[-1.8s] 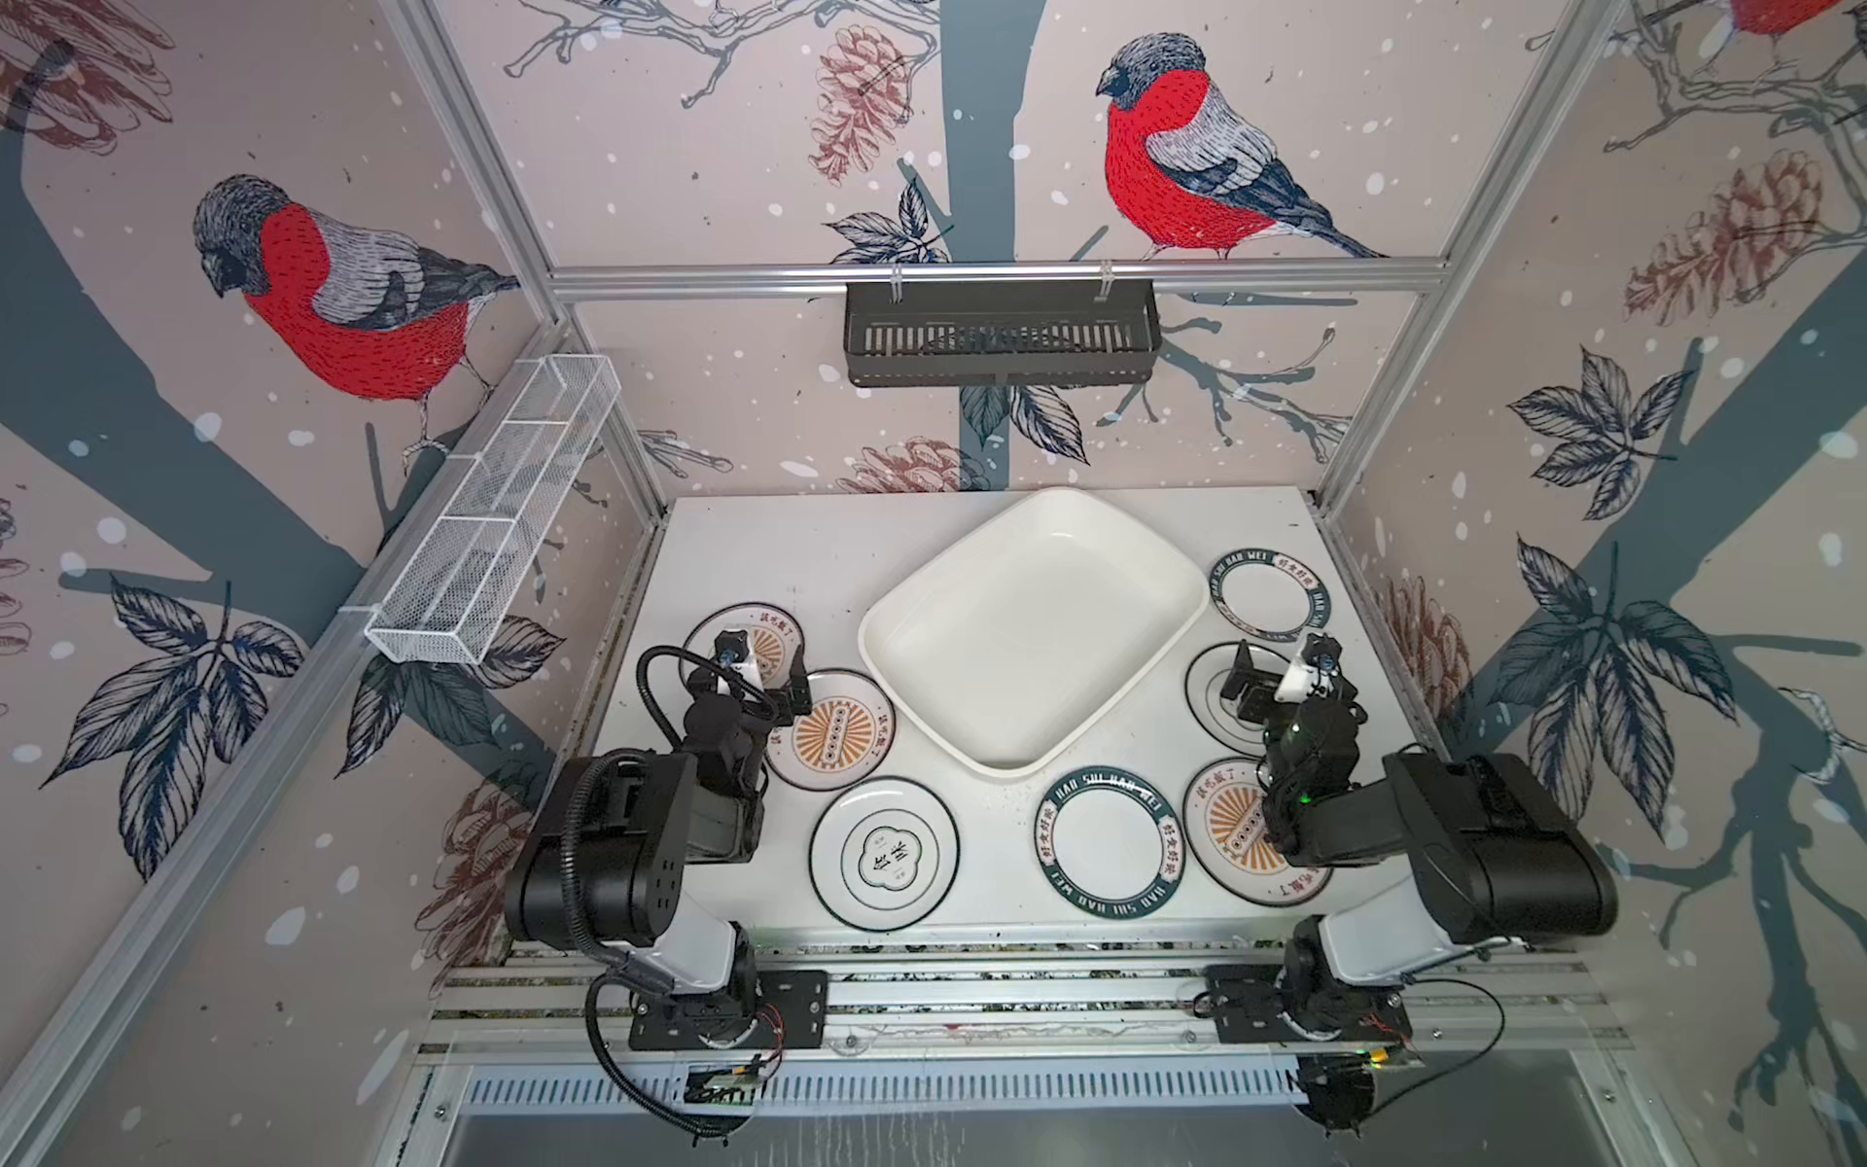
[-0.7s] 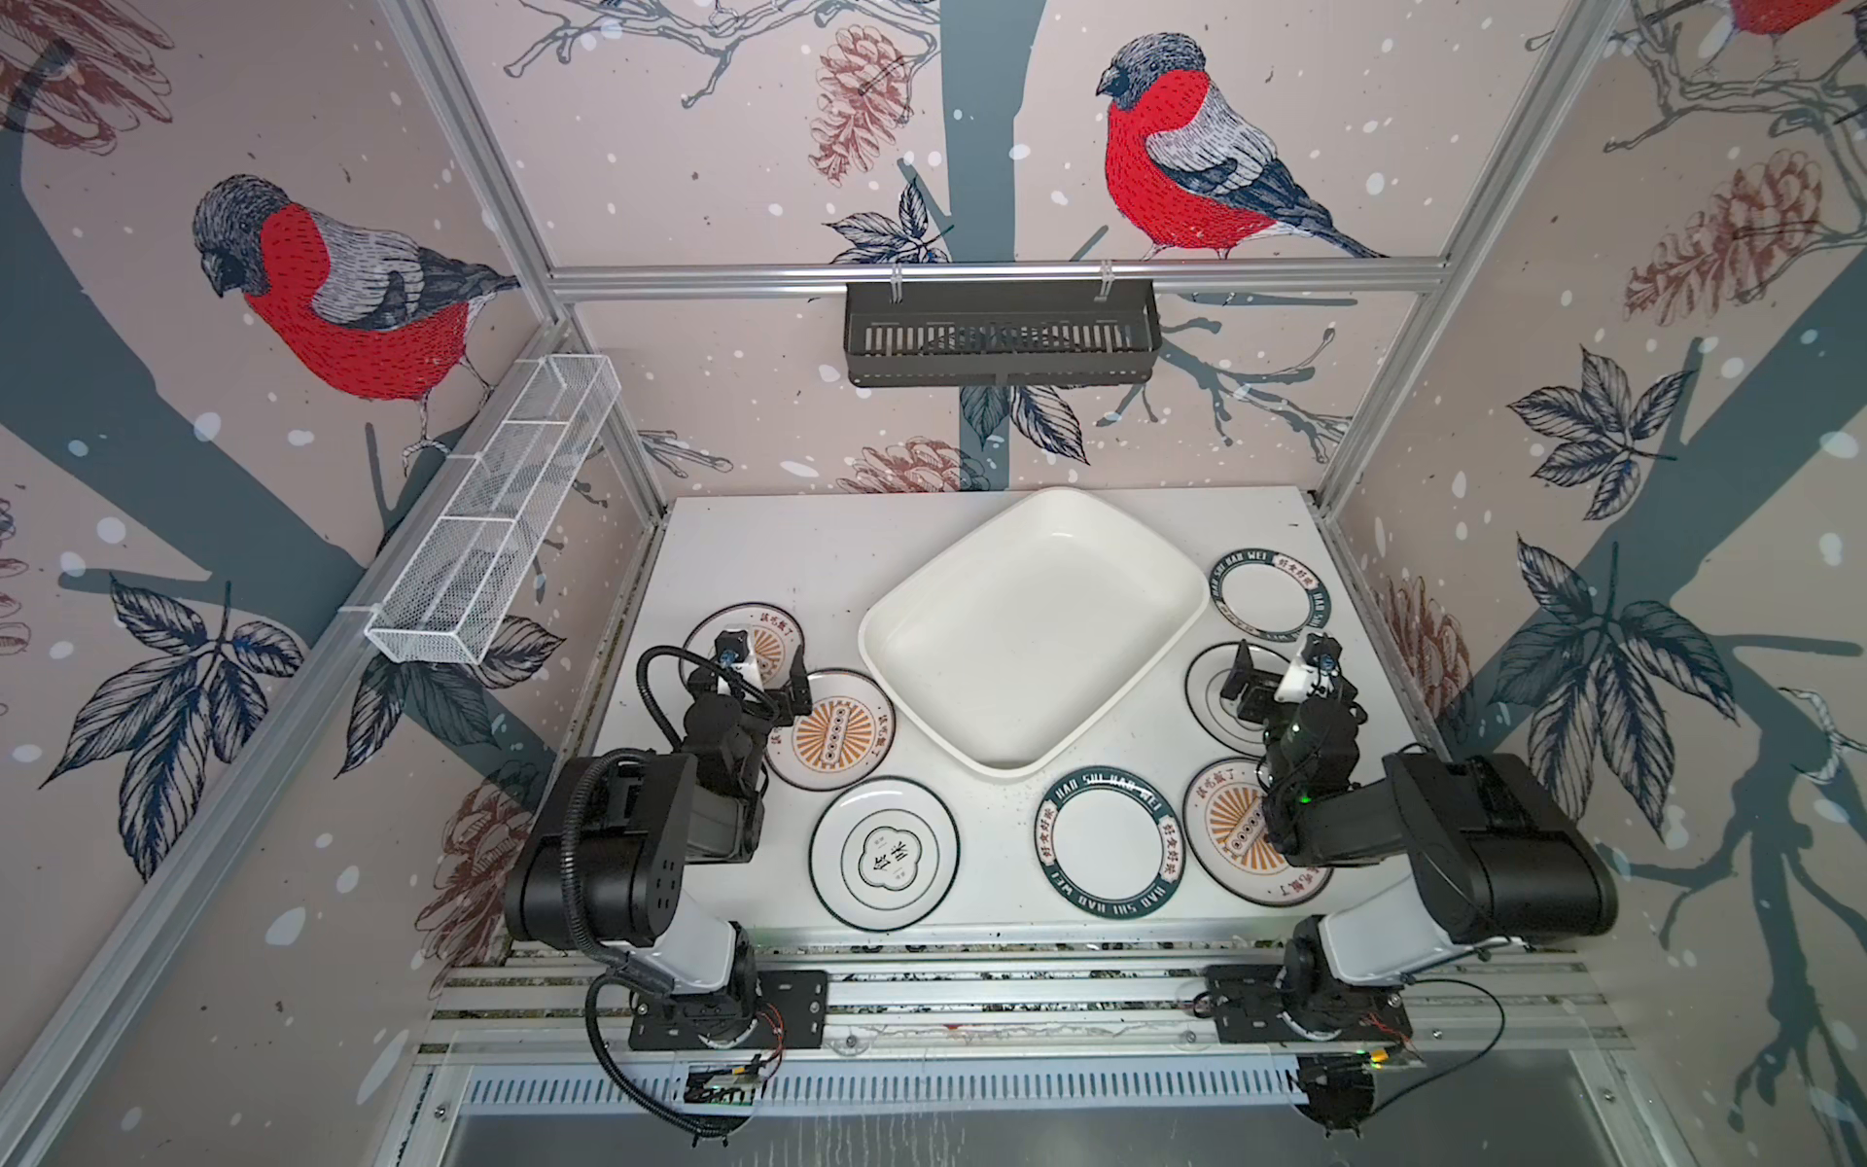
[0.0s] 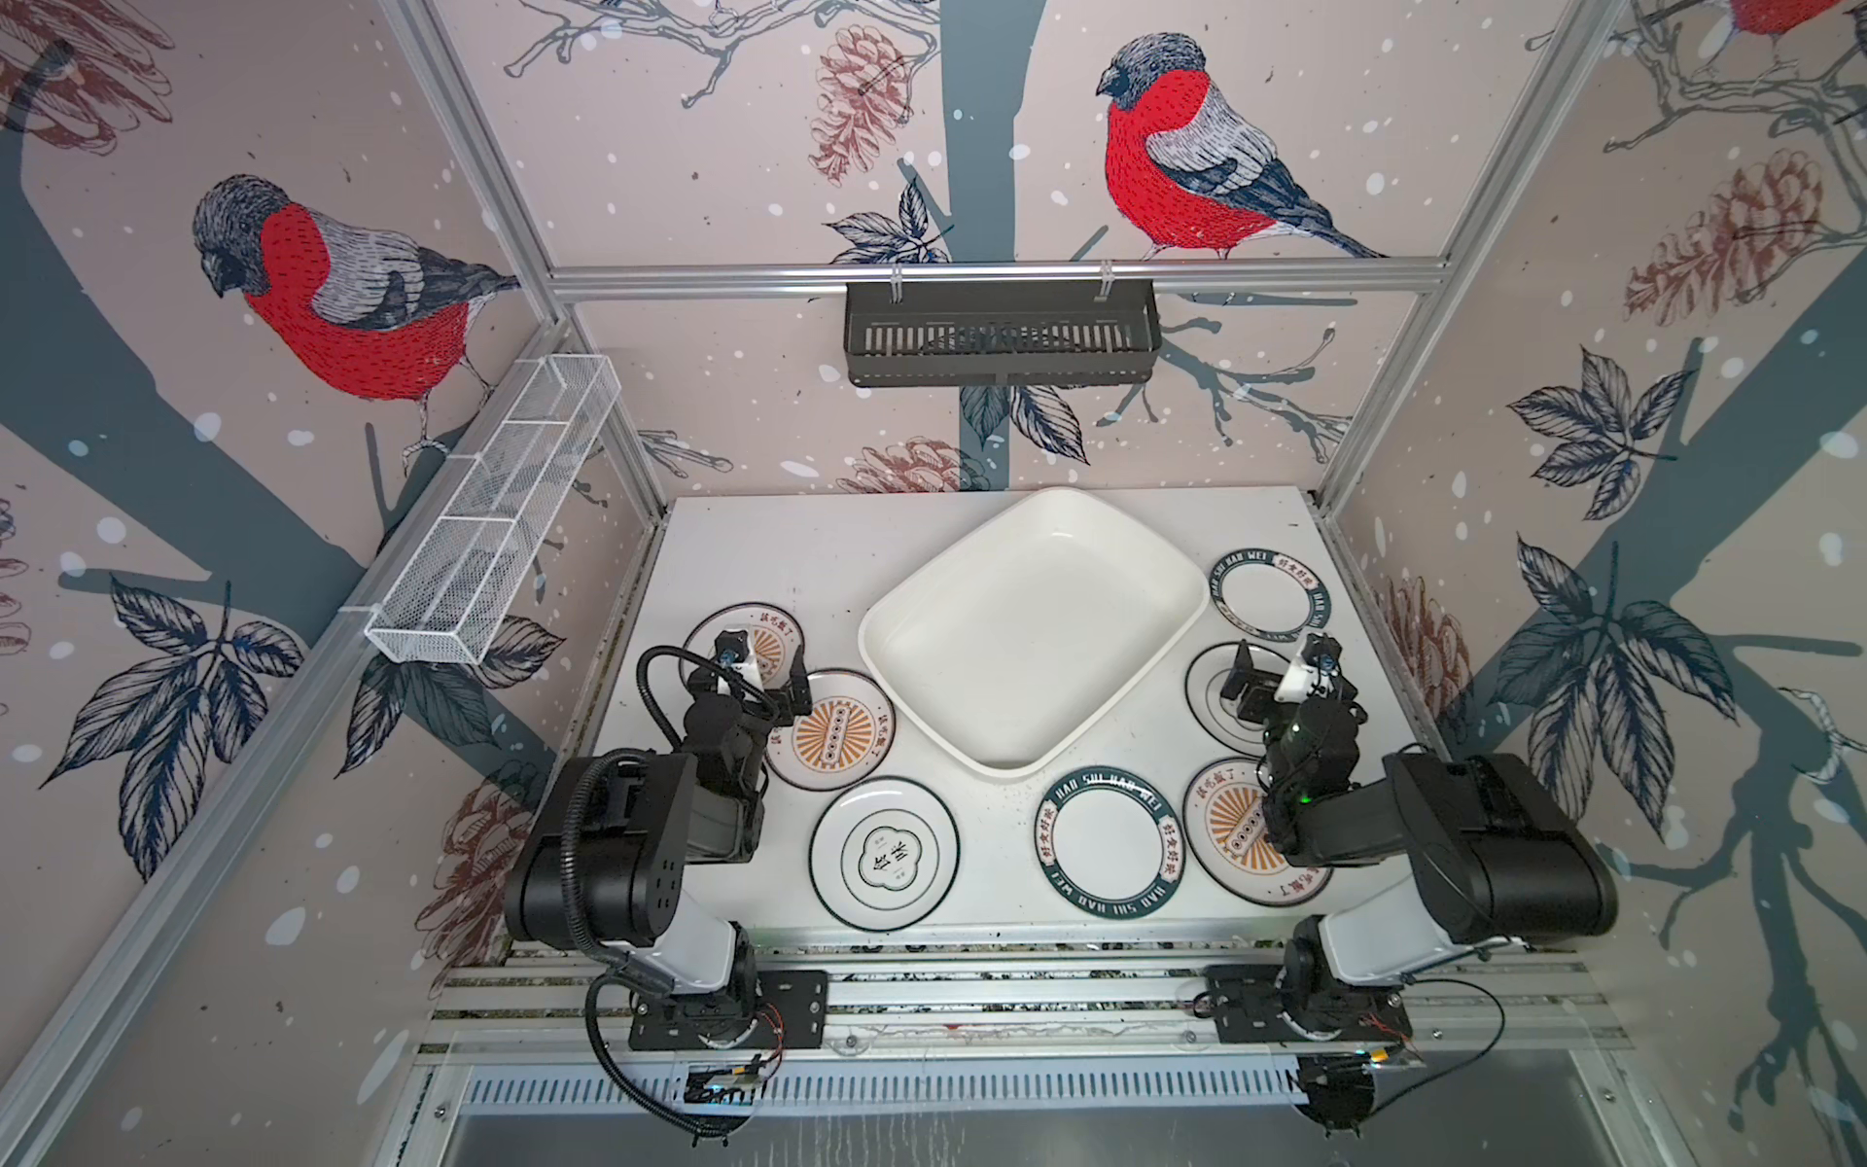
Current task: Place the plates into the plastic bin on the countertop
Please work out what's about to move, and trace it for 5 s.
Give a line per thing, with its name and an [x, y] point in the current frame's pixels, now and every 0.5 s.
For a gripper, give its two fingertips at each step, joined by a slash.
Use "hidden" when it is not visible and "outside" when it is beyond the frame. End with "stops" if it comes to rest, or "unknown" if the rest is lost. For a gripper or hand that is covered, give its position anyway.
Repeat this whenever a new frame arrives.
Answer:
robot's left gripper: [730, 650]/[799, 649] [730, 650]/[799, 649] [731, 651]/[800, 651] [727, 646]/[799, 648] [728, 590]/[803, 600] [776, 589]/[840, 614] [791, 597]/[852, 623] [810, 607]/[866, 637] [819, 608]/[873, 639] stops
robot's right gripper: [1244, 643]/[1317, 659] [1244, 643]/[1317, 659] [1241, 643]/[1313, 658] [1248, 648]/[1323, 665] [1289, 578]/[1360, 613] [1273, 579]/[1333, 613] [1297, 585]/[1332, 620] [1297, 618]/[1326, 656] [1297, 629]/[1315, 661] [1298, 621]/[1309, 644] [1298, 622]/[1302, 633]

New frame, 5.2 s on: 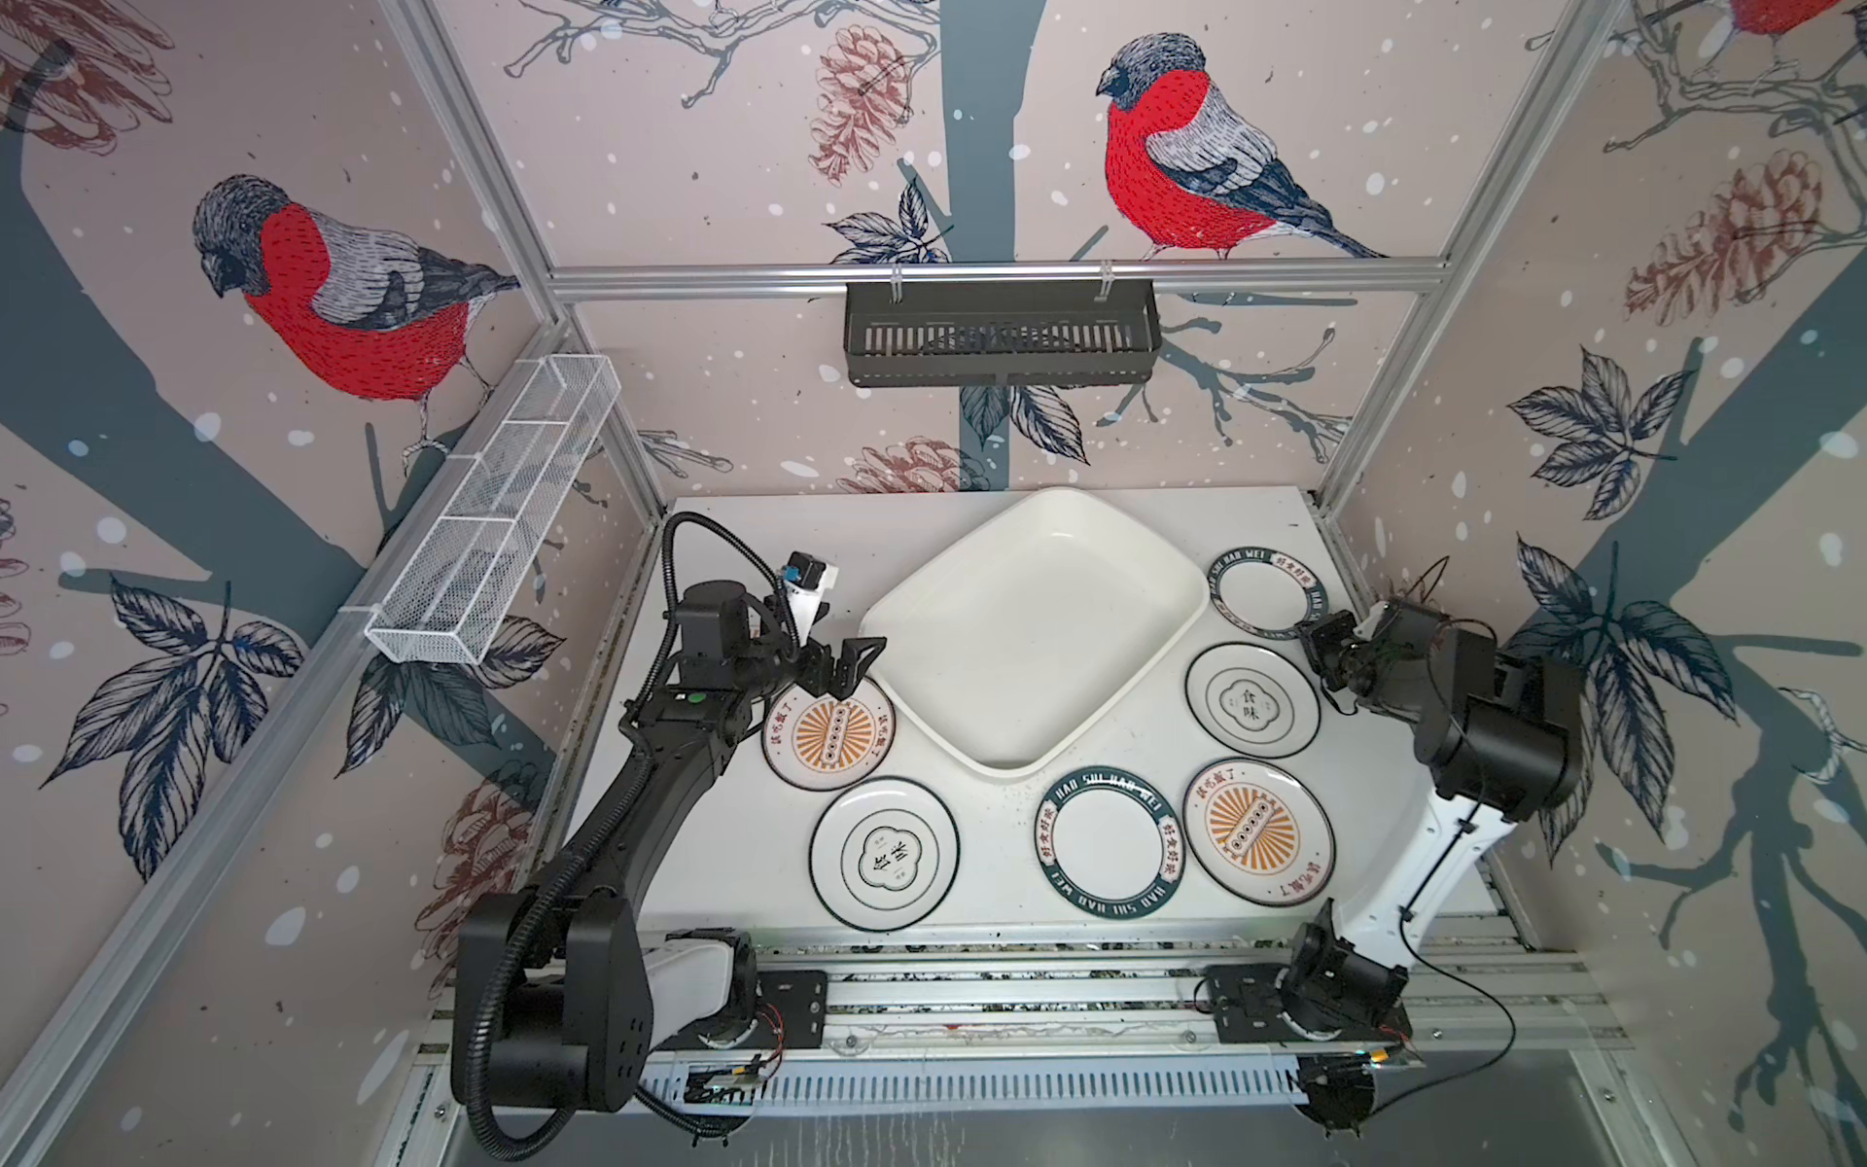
small green-rimmed plate: [1266, 592] [1260, 589] [1260, 592] [1278, 563] [1282, 534] [1236, 522] [1145, 559] [1046, 620] [992, 668] [977, 672] [971, 674]
robot's left gripper: [832, 608]/[883, 642] [832, 608]/[884, 642] [832, 608]/[884, 641] [831, 597]/[883, 631] [830, 593]/[883, 628] [815, 572]/[872, 605] stops
robot's right gripper: [1297, 623]/[1300, 632] [1295, 623]/[1296, 625] [1295, 623]/[1296, 625] [1314, 599]/[1314, 601] [1328, 568]/[1328, 570] [1296, 551]/[1297, 553] [1171, 574]/[1172, 576] [1087, 630]/[1088, 630] [1041, 651]/[1043, 652] [1026, 655]/[1027, 655] [1018, 656]/[1023, 657]

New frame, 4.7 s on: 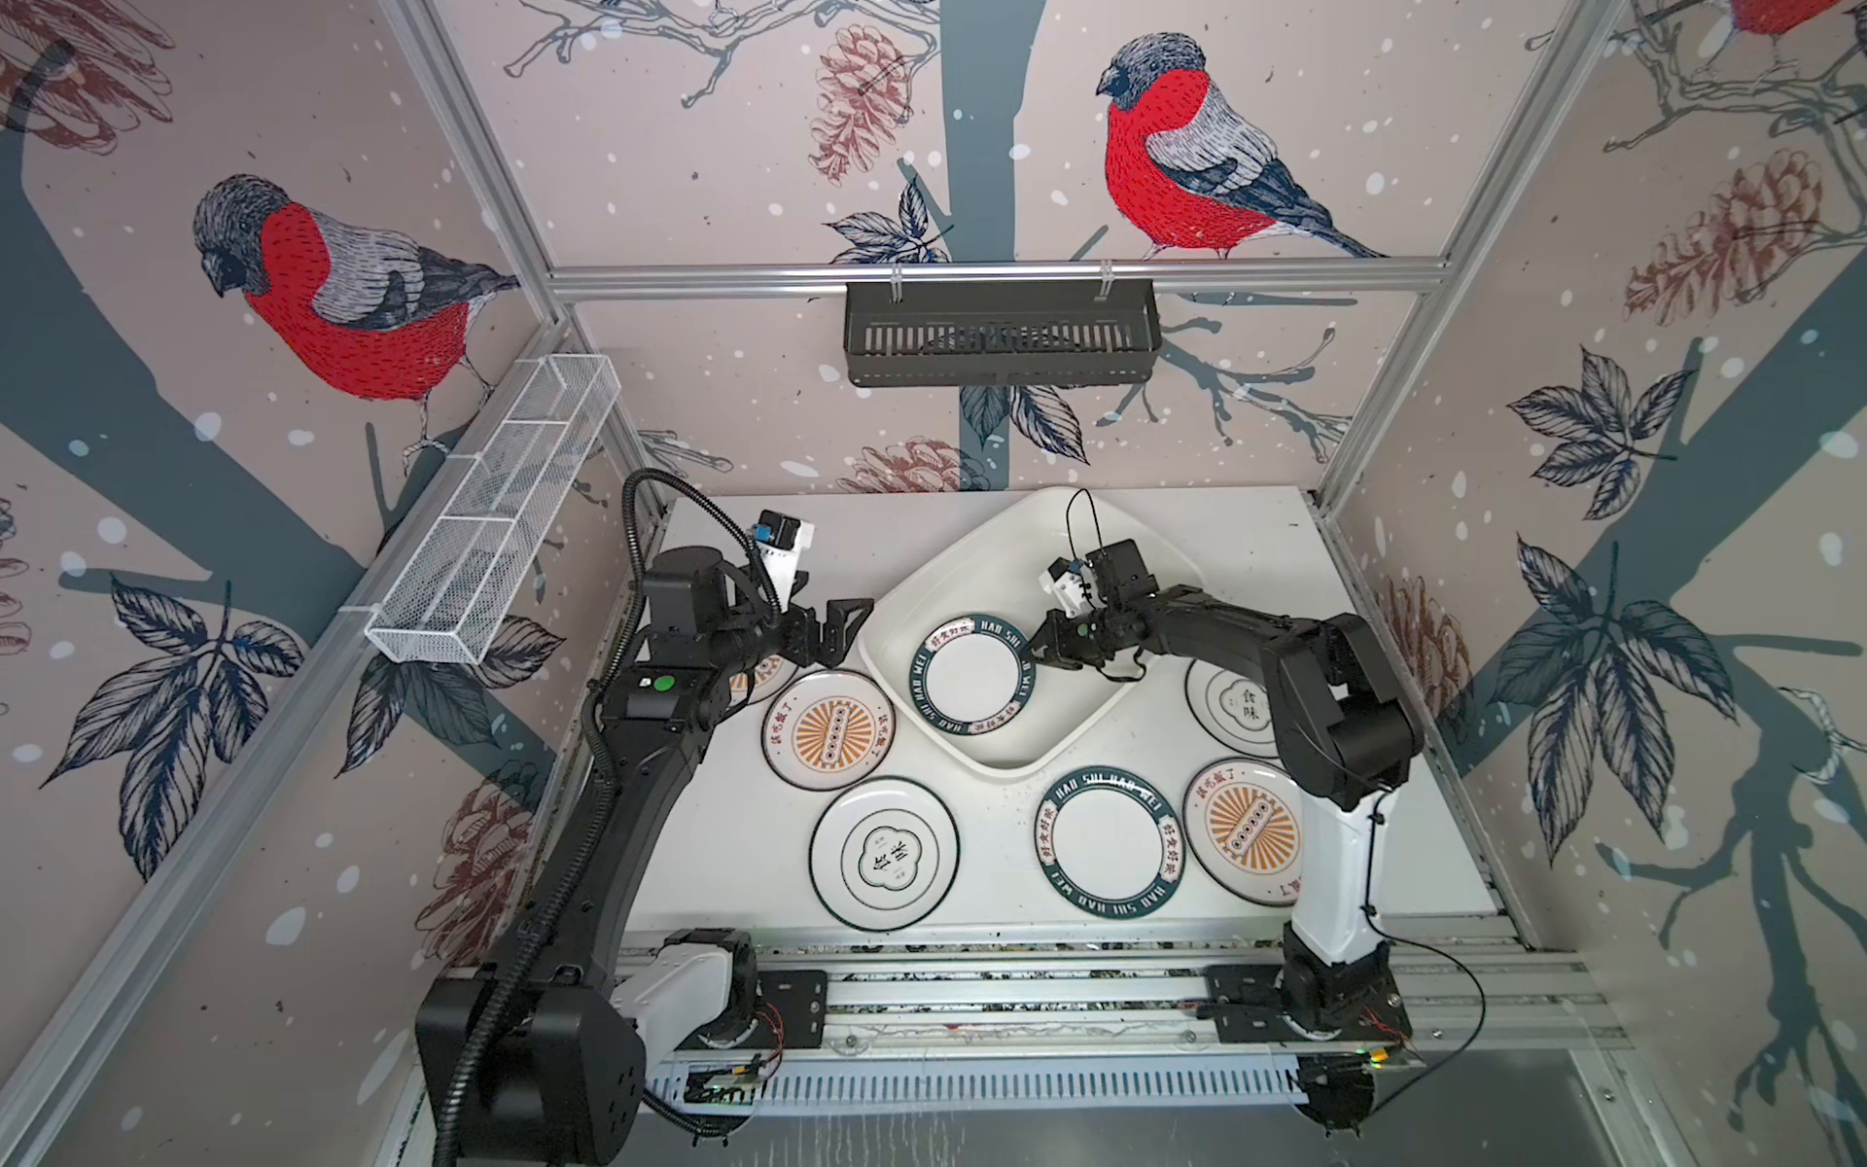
robot's left gripper: [812, 577]/[870, 604] [814, 580]/[873, 606] [817, 580]/[876, 608] [839, 582]/[895, 621] [891, 607]/[938, 653] [897, 629]/[942, 675] stops
robot's right gripper: [1019, 655]/[1022, 656] [1019, 654]/[1027, 656] [1025, 633]/[1038, 636] [1177, 589]/[1194, 599] [1322, 679]/[1335, 702] [1330, 717]/[1341, 742] [1319, 733]/[1327, 757] [1317, 731]/[1323, 750] [1299, 723]/[1304, 740] stops

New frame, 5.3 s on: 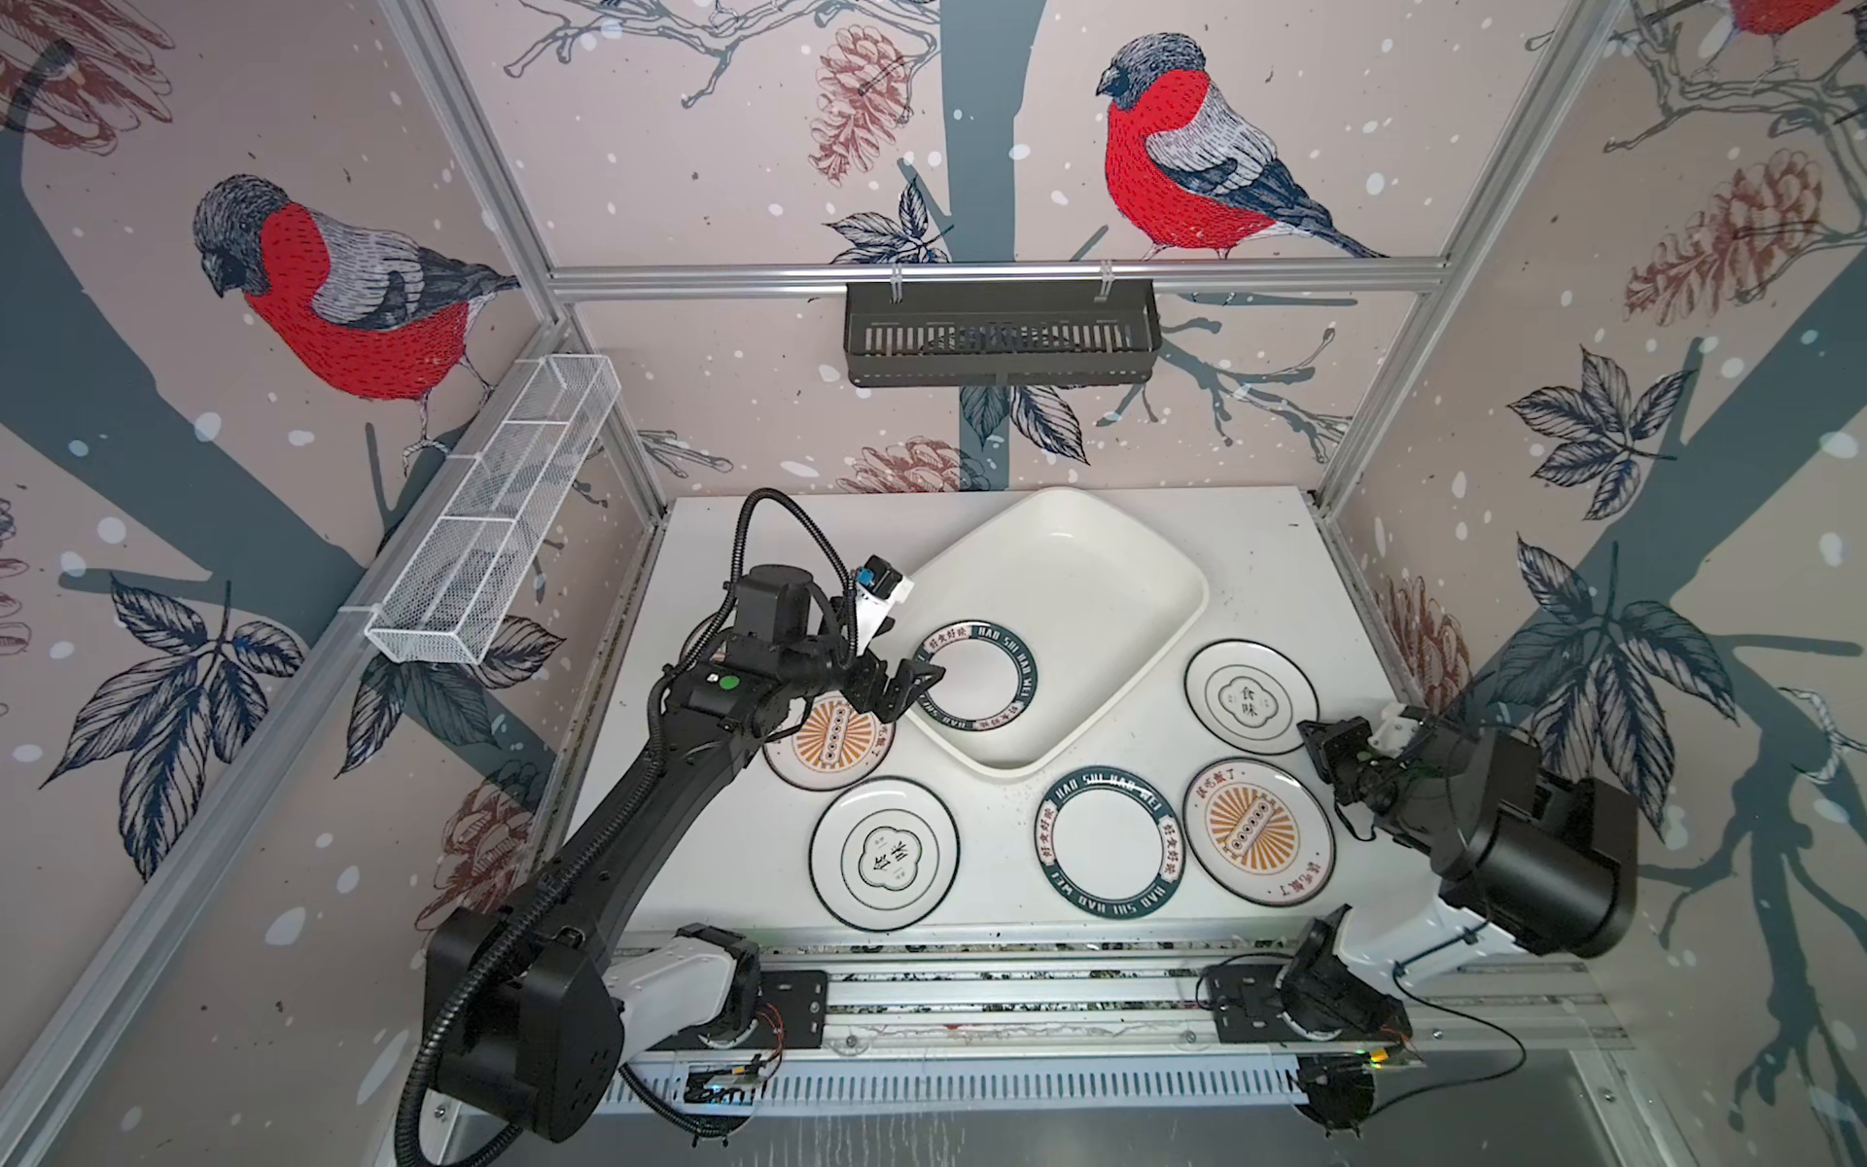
white plate with thin black rim: [1248, 697] [1254, 692] [1275, 692] [1301, 678] [1320, 662] [1310, 634] [1194, 598] [1069, 603] [1009, 633] [995, 651] [989, 665]
robot's right gripper: [1302, 726]/[1304, 731] [1303, 726]/[1304, 728] [1326, 726]/[1327, 728] [1352, 712]/[1352, 714] [1380, 696]/[1380, 698] [1374, 672]/[1375, 674] [1267, 596]/[1268, 598] [1116, 594]/[1118, 595] [1060, 610]/[1061, 610] [1039, 626]/[1040, 626] [1035, 640]/[1037, 640]

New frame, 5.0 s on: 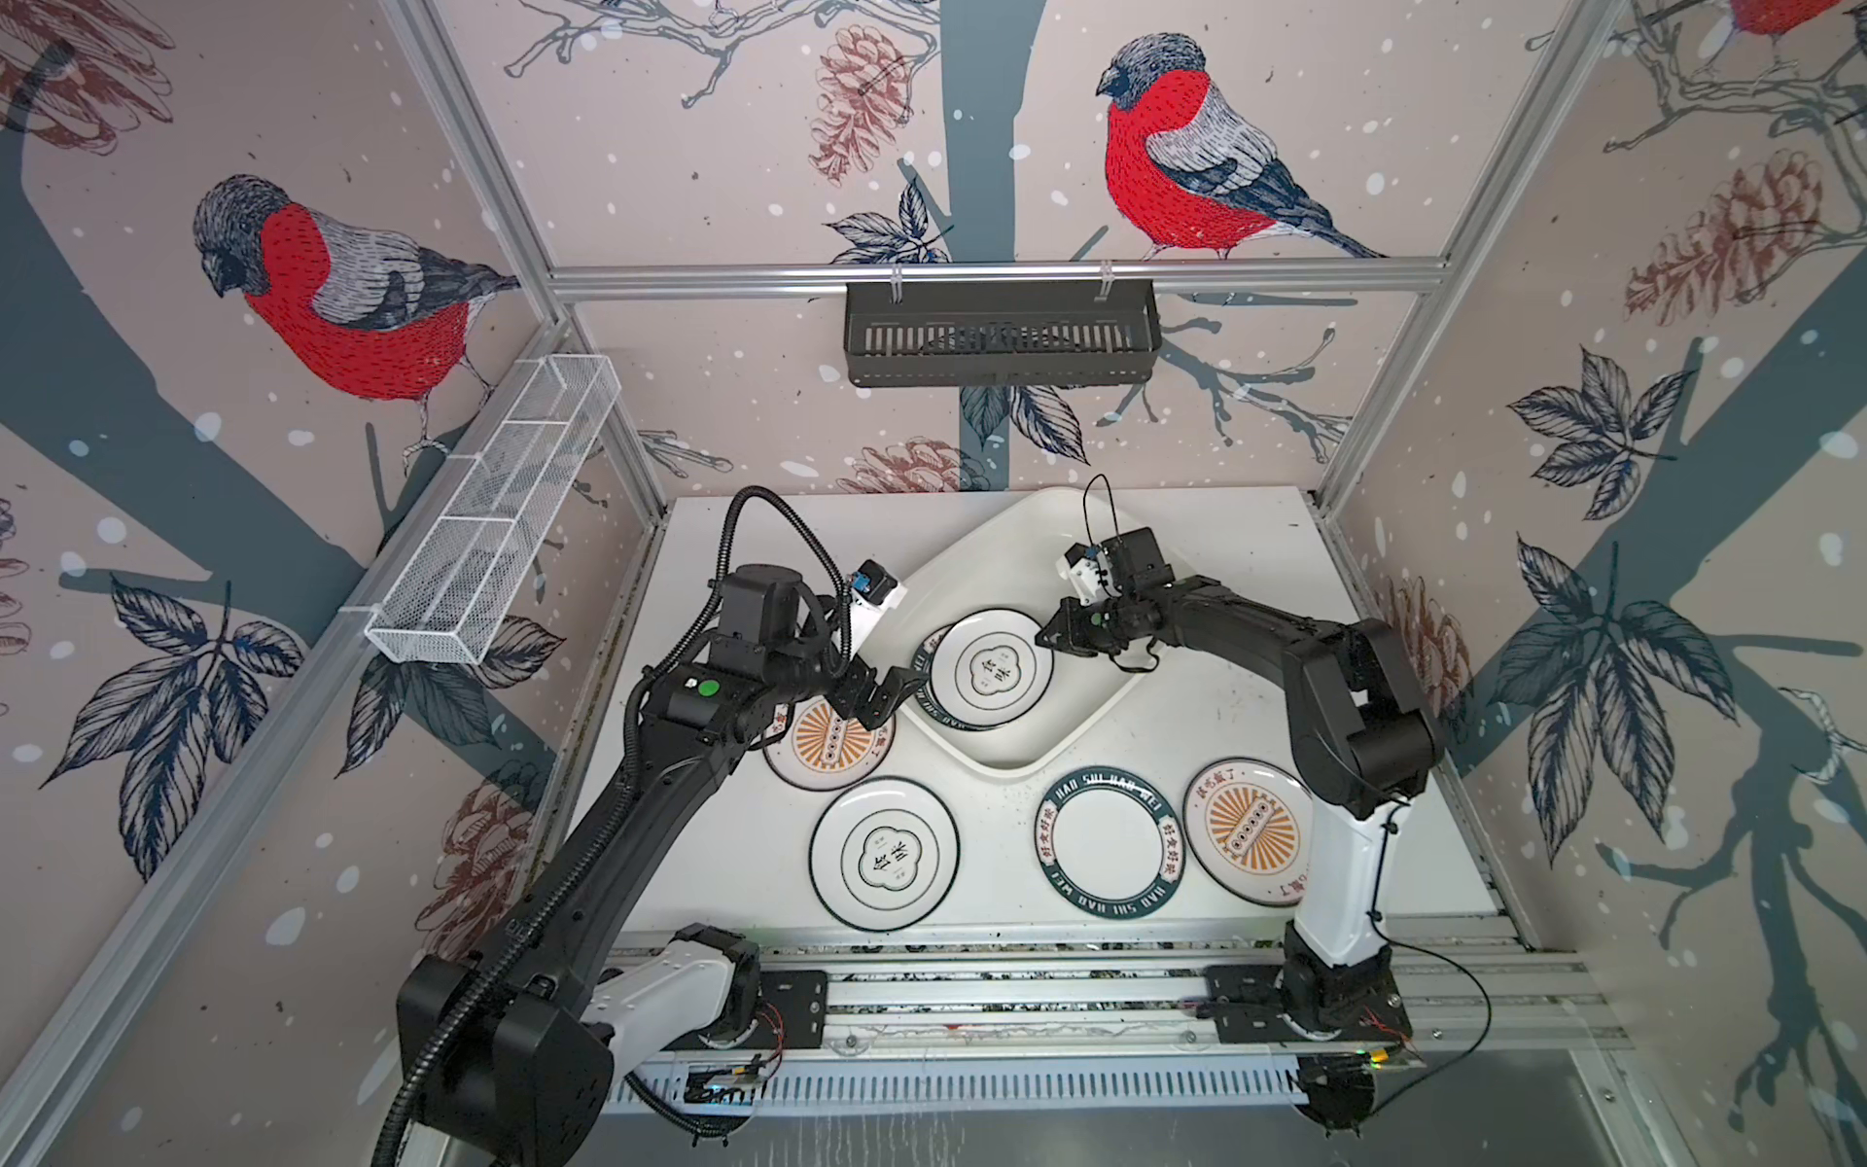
robot's left gripper: [878, 625]/[926, 677] [878, 628]/[926, 680] [879, 628]/[927, 679] [879, 628]/[926, 679] [879, 629]/[927, 680] [878, 626]/[926, 677] [896, 621]/[941, 672] [913, 618]/[955, 669] stops
robot's right gripper: [1035, 640]/[1037, 640] [1035, 646]/[1040, 648] [1033, 649]/[1040, 651] [1026, 647]/[1036, 649] [1019, 643]/[1030, 646] [1053, 609]/[1066, 611] [1152, 674]/[1176, 682] [1183, 775]/[1215, 791] [1200, 809]/[1236, 831] [1179, 877]/[1217, 904] [1178, 878]/[1217, 905]

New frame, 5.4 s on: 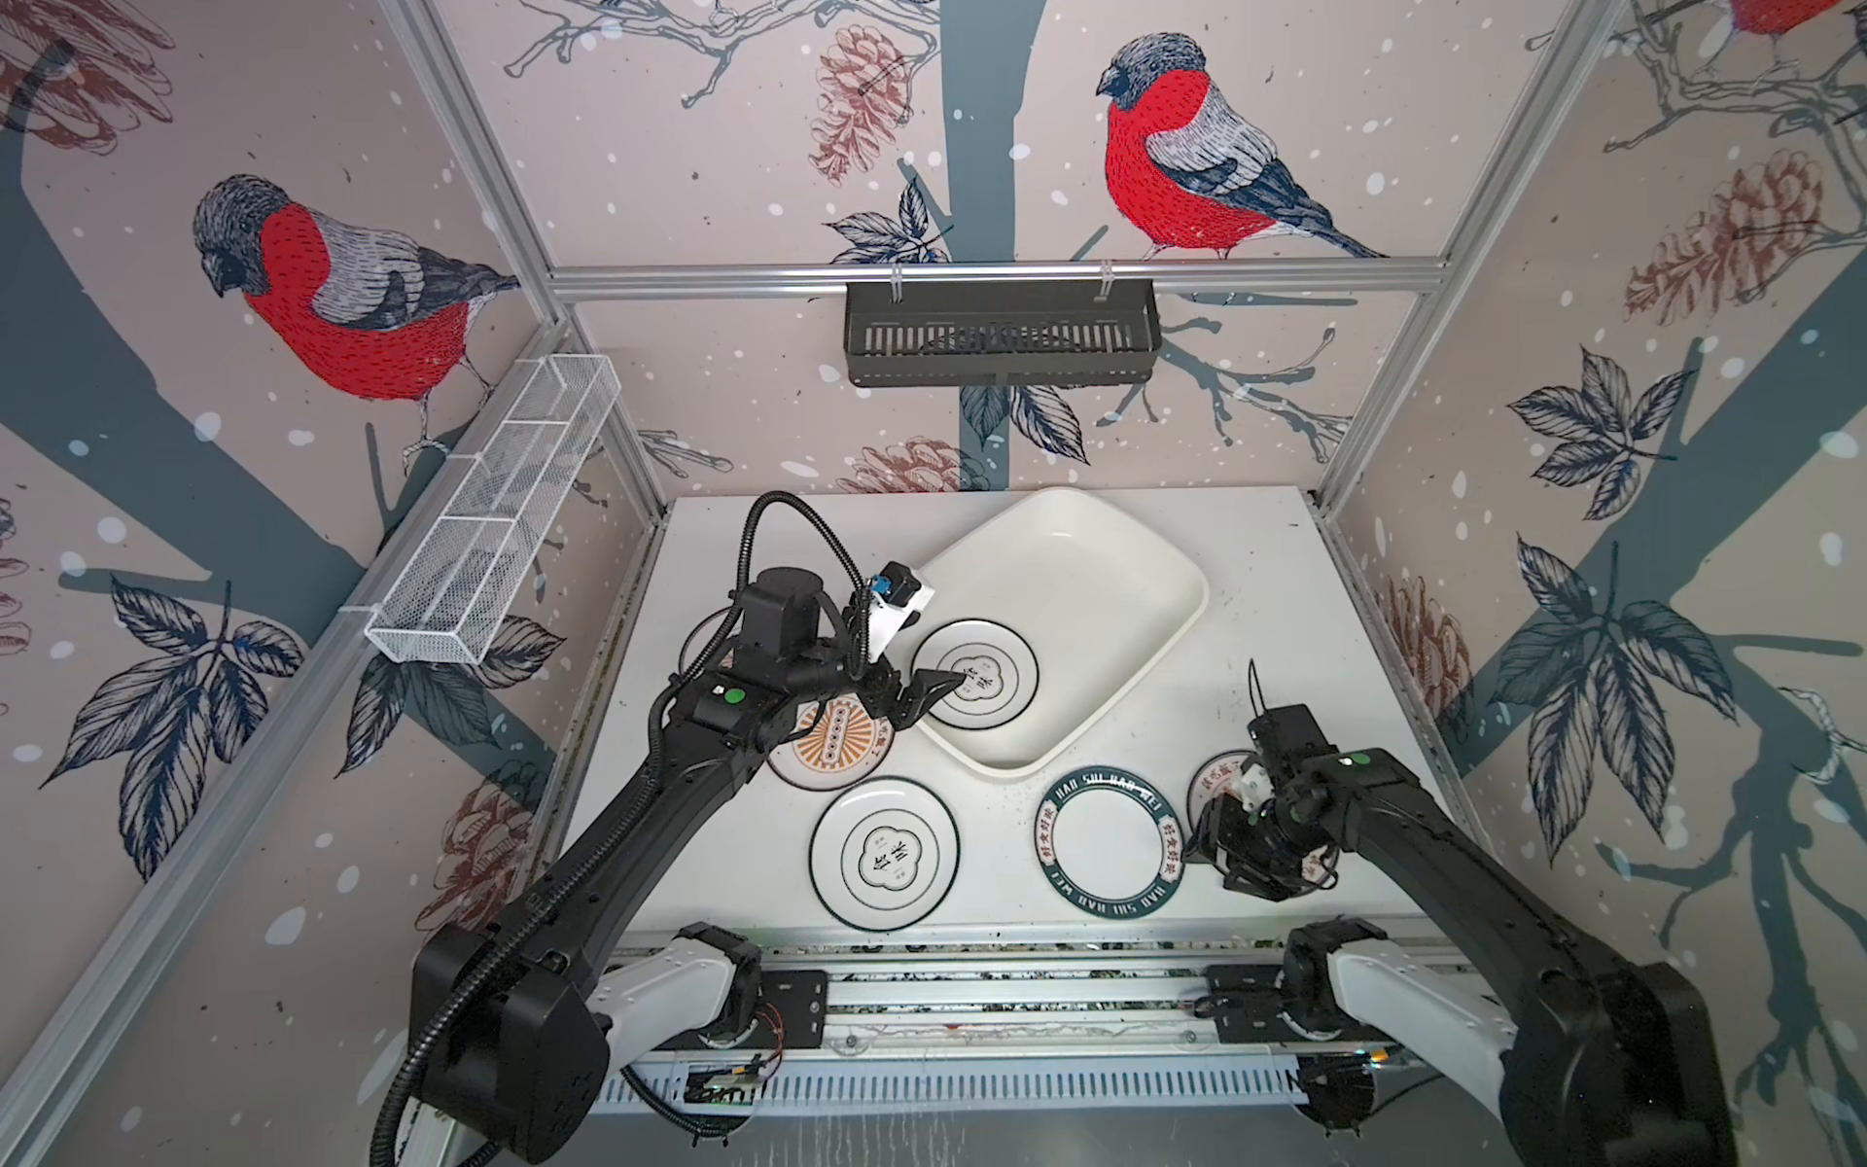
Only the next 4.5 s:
orange sunburst plate: [1260, 820] [1262, 816] [1267, 802] [1276, 775] [1283, 760] stops
robot's right gripper: [1182, 856]/[1220, 882] [1186, 868]/[1228, 896] [1197, 846]/[1238, 876] [1213, 813]/[1252, 845] [1221, 790]/[1257, 823] [1268, 731]/[1306, 775] [1349, 710]/[1372, 758] [1351, 766]/[1360, 810] [1352, 777]/[1361, 824] [1350, 783]/[1357, 829]

